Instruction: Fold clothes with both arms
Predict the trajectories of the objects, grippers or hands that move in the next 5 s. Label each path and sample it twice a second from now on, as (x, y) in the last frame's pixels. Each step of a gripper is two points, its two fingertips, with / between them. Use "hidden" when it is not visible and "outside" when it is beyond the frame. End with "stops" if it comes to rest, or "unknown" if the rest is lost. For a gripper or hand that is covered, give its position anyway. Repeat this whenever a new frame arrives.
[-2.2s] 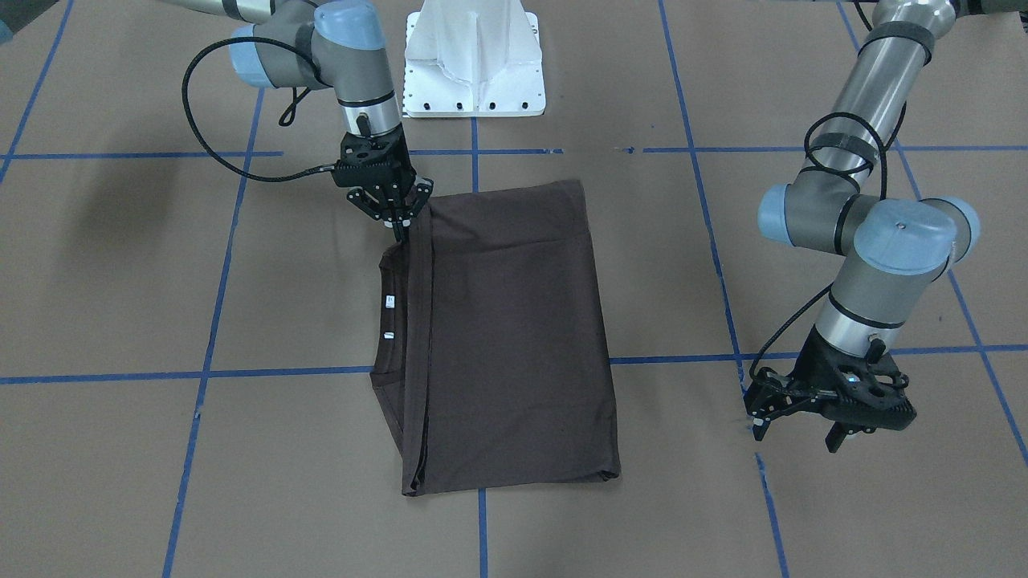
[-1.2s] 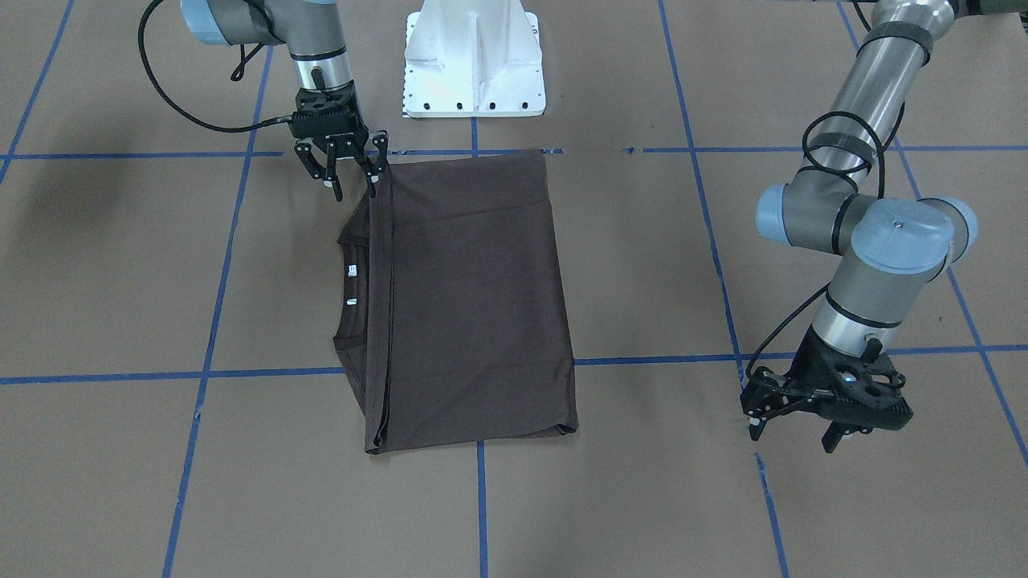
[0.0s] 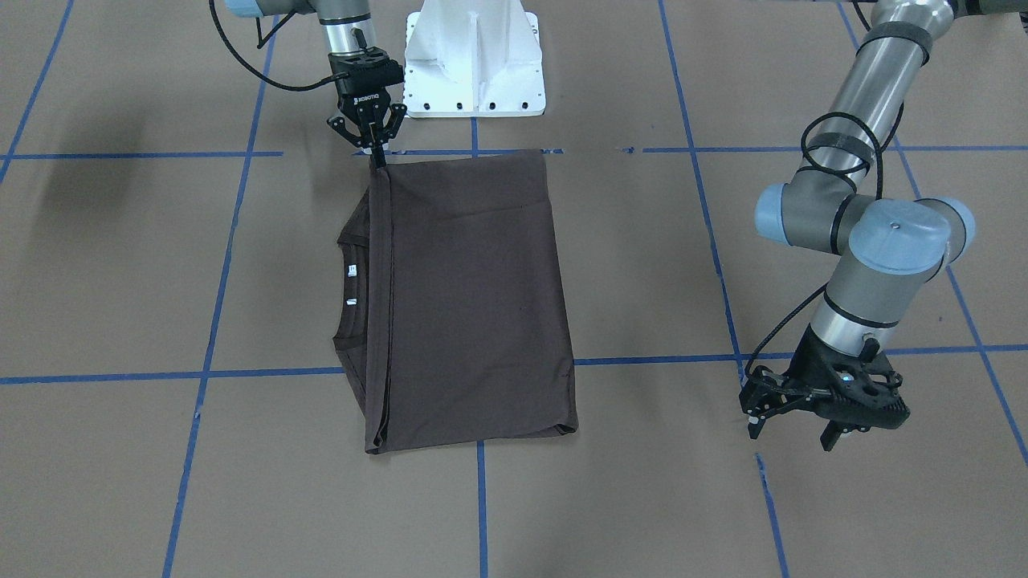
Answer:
robot's left gripper: (821, 444)/(754, 433) (820, 444)/(753, 433) (820, 444)/(753, 433) (820, 444)/(753, 432) (820, 444)/(753, 433) (820, 444)/(753, 433) (815, 441)/(749, 431) (804, 438)/(740, 428) (803, 438)/(738, 428) (779, 426)/(715, 416) (666, 304)/(616, 295)
robot's right gripper: (384, 166)/(377, 168) (382, 167)/(381, 168) (385, 166)/(382, 167) (388, 165)/(384, 166) (392, 163)/(382, 166) (389, 163)/(388, 163) (386, 164)/(385, 164) (359, 168)/(358, 168) (347, 157)/(344, 157) (383, 127)/(340, 135) (390, 121)/(346, 135)

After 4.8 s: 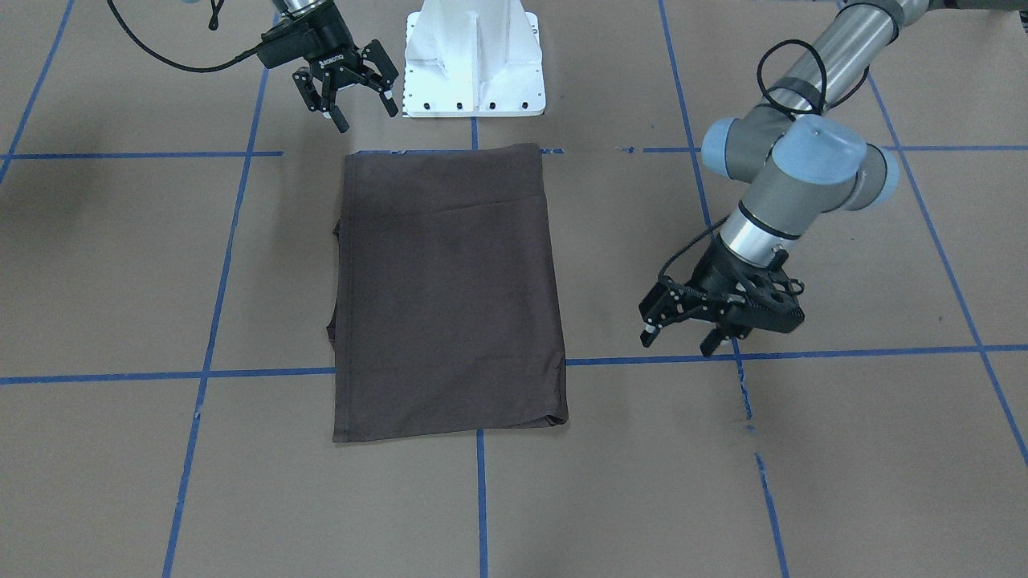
robot's left gripper: (701, 354)/(646, 345) (604, 217)/(566, 213) (563, 182)/(538, 182) (552, 164)/(526, 163) (538, 162)/(513, 161) (532, 166)/(511, 165) (520, 166)/(518, 166) stops
robot's right gripper: (394, 116)/(348, 131) (378, 139)/(337, 149) (367, 155)/(327, 162) (366, 156)/(327, 163) (365, 157)/(326, 164) (365, 159)/(326, 165) (366, 169)/(329, 172) (386, 188)/(357, 178) (395, 182)/(368, 168) (400, 170)/(373, 156) (400, 174)/(373, 159)

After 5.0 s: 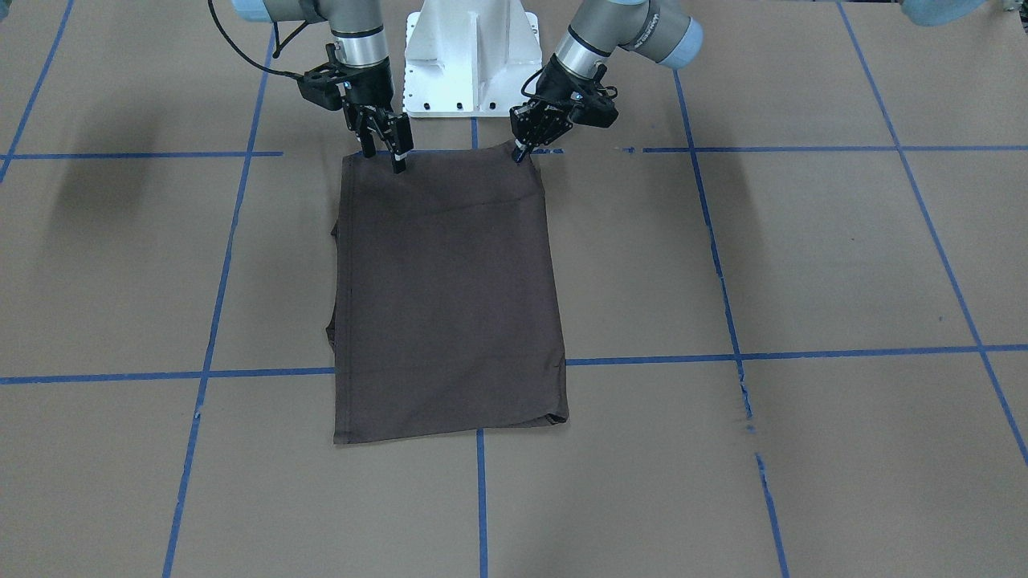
dark brown t-shirt: (448, 297) (448, 297) (448, 297) (452, 276) (459, 235) (466, 194) (470, 207) (475, 239) (474, 253) (472, 261) (472, 264)
robot's left gripper: (519, 165)/(517, 165) (519, 165)/(517, 165) (519, 165)/(517, 165) (518, 164)/(516, 164) (513, 126)/(511, 125) (523, 51)/(520, 51) (527, 100)/(524, 100) (540, 178)/(537, 178) (554, 237)/(552, 238) (568, 267)/(565, 268) (581, 288)/(578, 289)
robot's right gripper: (400, 174)/(373, 159) (400, 177)/(373, 163) (393, 181)/(378, 171) (389, 180)/(387, 179) (394, 158)/(393, 157) (387, 80)/(386, 79) (408, 129)/(406, 128) (418, 204)/(416, 203) (426, 268)/(424, 266) (416, 281)/(415, 280) (413, 283)/(411, 281)

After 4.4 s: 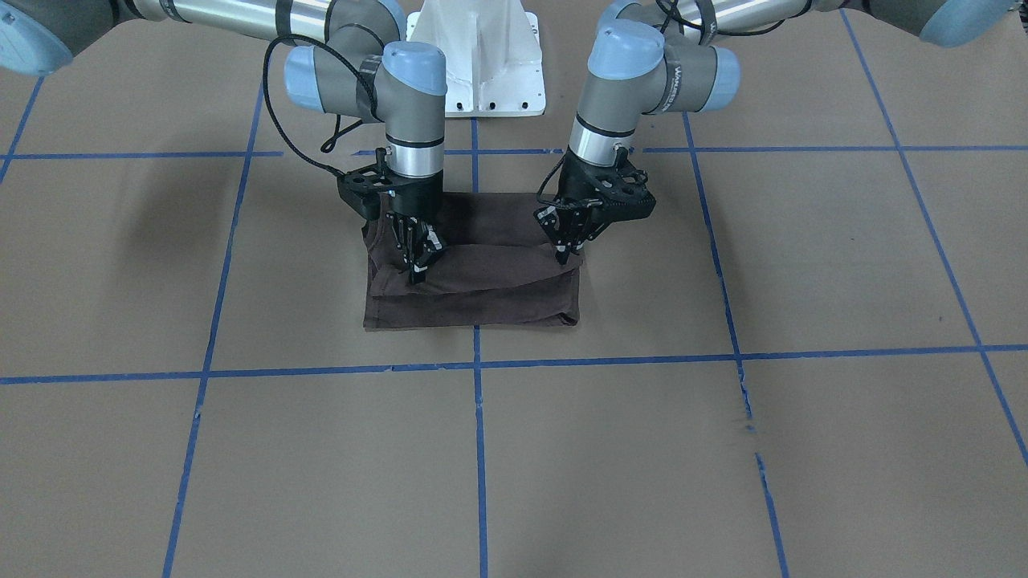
robot's left gripper: (565, 264)/(563, 264) (580, 287)/(578, 287) (600, 289)/(565, 292) (629, 294)/(574, 294) (632, 295)/(577, 294) (633, 295)/(578, 294) (633, 294)/(577, 294) (633, 293)/(577, 293) (616, 285)/(562, 283) (594, 267)/(542, 263) (600, 268)/(548, 264)
robot's right gripper: (417, 281)/(415, 279) (413, 283)/(412, 281) (431, 280)/(408, 270) (469, 240)/(417, 232) (466, 235)/(413, 236) (454, 254)/(400, 255) (435, 285)/(379, 284) (407, 357)/(348, 349) (380, 392)/(316, 381) (385, 380)/(320, 373) (380, 378)/(316, 371)

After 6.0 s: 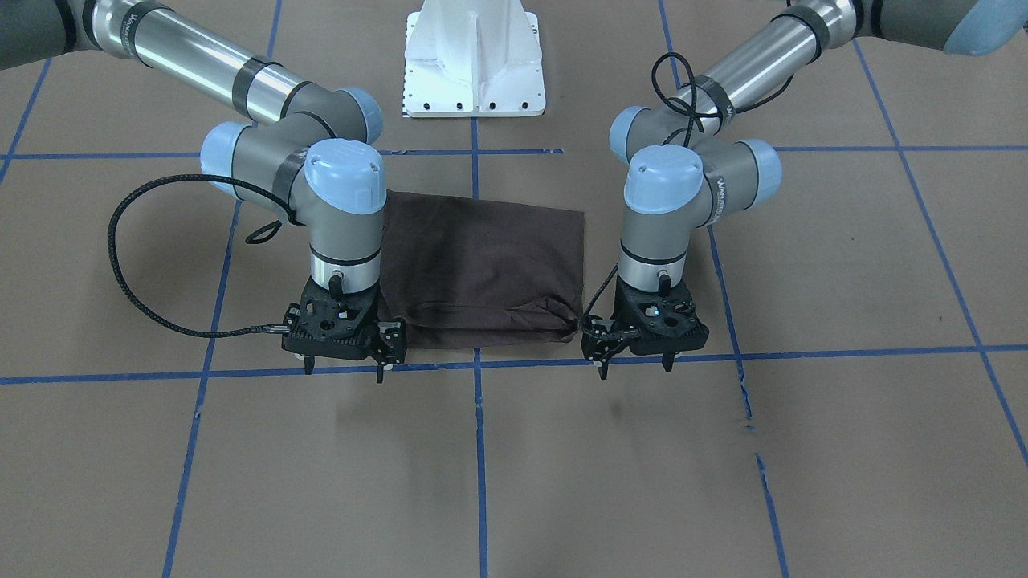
robot's left gripper: (662, 367)/(604, 373) (634, 341)/(576, 340) (601, 311)/(546, 308) (593, 303)/(540, 299) (589, 298)/(537, 295) (601, 313)/(548, 311) (625, 362)/(569, 366) (623, 378)/(565, 380) (621, 325)/(560, 323) (688, 242)/(625, 234) (820, 217)/(750, 205)
robot's right gripper: (378, 378)/(314, 370) (380, 376)/(316, 369) (379, 374)/(314, 367) (378, 372)/(314, 365) (378, 371)/(314, 364) (380, 369)/(317, 362) (380, 368)/(317, 361) (387, 361)/(323, 356) (390, 330)/(326, 329) (288, 284)/(218, 290) (82, 247)/outside

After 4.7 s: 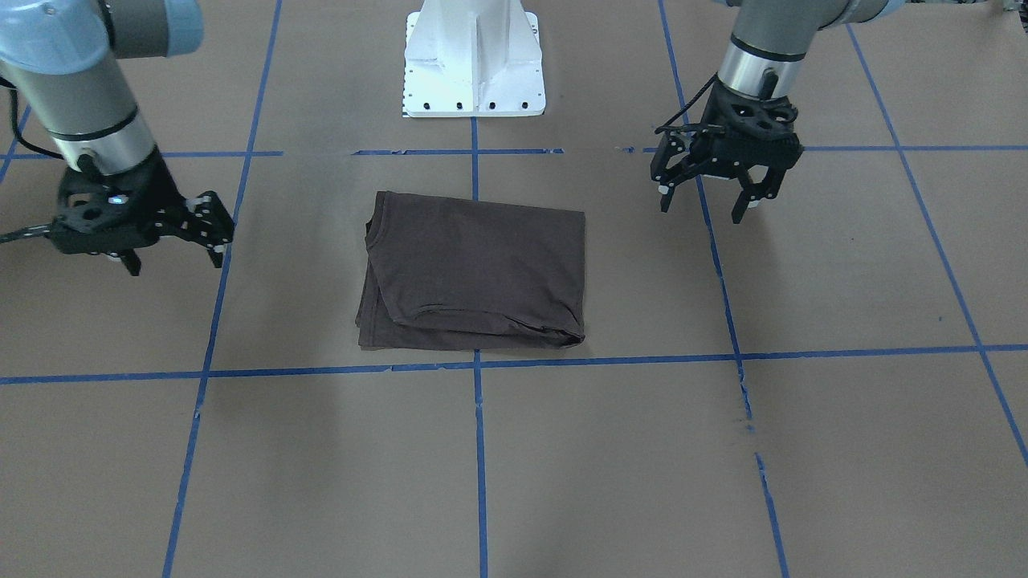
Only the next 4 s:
robot's left gripper: (733, 223)/(668, 213) (904, 212)/(829, 199) outside/(979, 192) outside outside outside outside outside outside
robot's right gripper: (215, 264)/(140, 272) (1, 229)/outside outside outside outside outside outside stops

